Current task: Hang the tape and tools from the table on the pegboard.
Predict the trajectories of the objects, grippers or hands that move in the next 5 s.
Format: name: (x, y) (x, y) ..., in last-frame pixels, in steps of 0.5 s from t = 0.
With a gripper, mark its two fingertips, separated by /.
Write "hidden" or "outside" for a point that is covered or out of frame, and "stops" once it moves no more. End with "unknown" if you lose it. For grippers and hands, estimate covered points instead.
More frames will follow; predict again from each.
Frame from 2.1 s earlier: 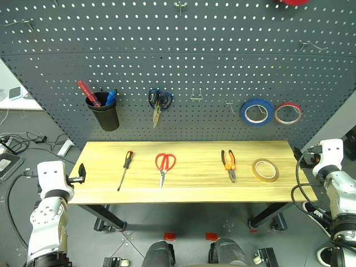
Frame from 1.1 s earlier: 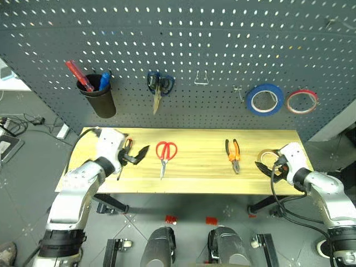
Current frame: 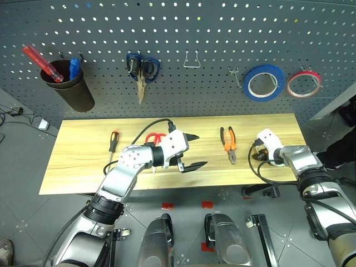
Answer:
yellow tape roll: (270, 150) (272, 150) (250, 95) (234, 82) (230, 85) (228, 83) (226, 83) (224, 83) (231, 83) (237, 83) (241, 84)
orange and black pliers: (229, 144) (230, 144) (228, 144) (228, 143) (226, 143) (225, 142) (224, 142) (222, 139) (194, 72) (174, 21) (185, 30)
orange and black screwdriver: (111, 151) (112, 151) (110, 152) (109, 152) (109, 153) (108, 153) (106, 154) (105, 155) (109, 152) (113, 149) (116, 147)
left gripper: (208, 162)/(200, 137) (209, 141)/(195, 118) (206, 130)/(190, 110) (202, 133)/(186, 113) (187, 155)/(177, 133) (177, 158)/(170, 136) (177, 158)/(169, 135) (176, 155)/(165, 133) (173, 133)/(155, 116) (171, 114)/(149, 99) (179, 107)/(156, 93)
right gripper: (252, 156)/(264, 147) (264, 161)/(269, 157) (233, 114)/(238, 109) (221, 106)/(229, 98) (219, 131)/(237, 115) (219, 146)/(232, 143) (220, 146)/(230, 144) (220, 145)/(227, 142) (188, 81)/(196, 79) (165, 31)/(174, 30) (180, 44)/(188, 41)

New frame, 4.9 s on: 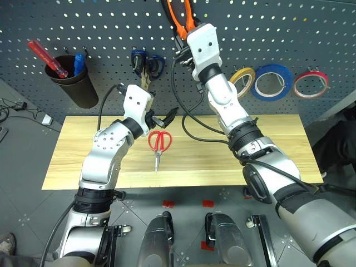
yellow tape roll: (240, 83) (243, 84) (244, 85) (243, 85) (242, 85) (241, 86) (246, 87) (246, 88) (244, 87) (241, 87) (239, 87)
orange and black pliers: (182, 27) (194, 42) (204, 47) (204, 49) (205, 49) (206, 48) (208, 50) (208, 52) (205, 51) stops
red-handled scissors: (159, 148) (161, 147) (162, 147) (161, 147) (162, 147) (162, 147) (163, 146) (161, 138) (158, 117) (147, 96) (147, 87)
left gripper: (179, 107)/(155, 92) (181, 110)/(159, 96) (178, 116)/(154, 104) (173, 135)/(148, 125) (168, 148)/(147, 141) (164, 161)/(145, 157) (162, 158)/(154, 156) (158, 149)/(154, 149) (152, 131)/(149, 131) (142, 115)/(137, 114) (144, 109)/(138, 107)
right gripper: (177, 39)/(185, 37) (191, 61)/(198, 58) (194, 67)/(205, 65) (196, 87)/(216, 86) (187, 126)/(203, 115) (177, 165)/(189, 144) (180, 167)/(192, 146) (182, 155)/(198, 131) (182, 128)/(205, 100) (183, 115)/(207, 84) (179, 110)/(202, 74)

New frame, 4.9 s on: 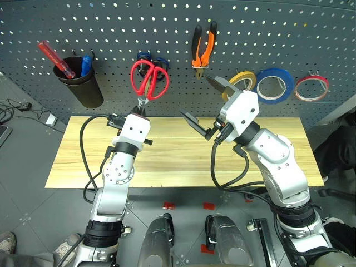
yellow tape roll: (239, 87) (238, 87) (235, 86) (238, 83) (240, 78) (242, 75) (242, 78) (238, 84) (237, 87) stops
orange and black pliers: (202, 51) (202, 51) (200, 50) (201, 45) (201, 38) (198, 34) (200, 38) (202, 46) (201, 50) stops
red-handled scissors: (147, 88) (145, 85) (145, 84) (145, 79) (141, 74) (135, 72) (138, 73) (145, 76) (144, 79) stops
orange and black screwdriver: (118, 148) (117, 148) (116, 149) (114, 146) (111, 145) (107, 147) (99, 106) (73, 41) (57, 26) (51, 28) (46, 30)
left gripper: (142, 107)/(138, 106) (153, 117)/(139, 112) (139, 142)/(115, 137) (120, 143)/(104, 138) (113, 142)/(103, 138) (111, 144)/(104, 141) (105, 107)/(99, 103) (81, 43)/(71, 38) (61, 23)/(49, 19) (55, 21)/(43, 19) (49, 19)/(36, 18)
right gripper: (180, 110)/(204, 74) (175, 110)/(198, 73) (174, 137)/(192, 112) (156, 138)/(176, 117) (152, 137)/(172, 116) (151, 136)/(170, 113) (149, 138)/(166, 111) (147, 130)/(163, 100) (134, 112)/(152, 83) (131, 106)/(152, 78) (128, 100)/(151, 73)

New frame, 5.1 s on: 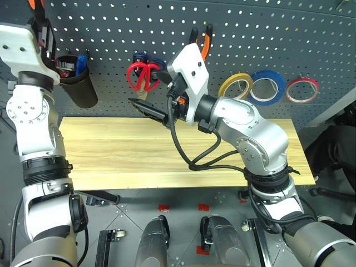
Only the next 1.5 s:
orange and black pliers: (199, 52) (197, 55) (196, 58) (198, 61)
orange and black screwdriver: (44, 31) (50, 47) (57, 65) (65, 73)
left gripper: (48, 19)/(35, 18) (72, 50)/(50, 50) (103, 87)/(70, 88) (117, 114)/(83, 114)
right gripper: (128, 98)/(151, 72) (140, 106)/(164, 81) (156, 115)/(179, 93) (172, 123)/(194, 106)

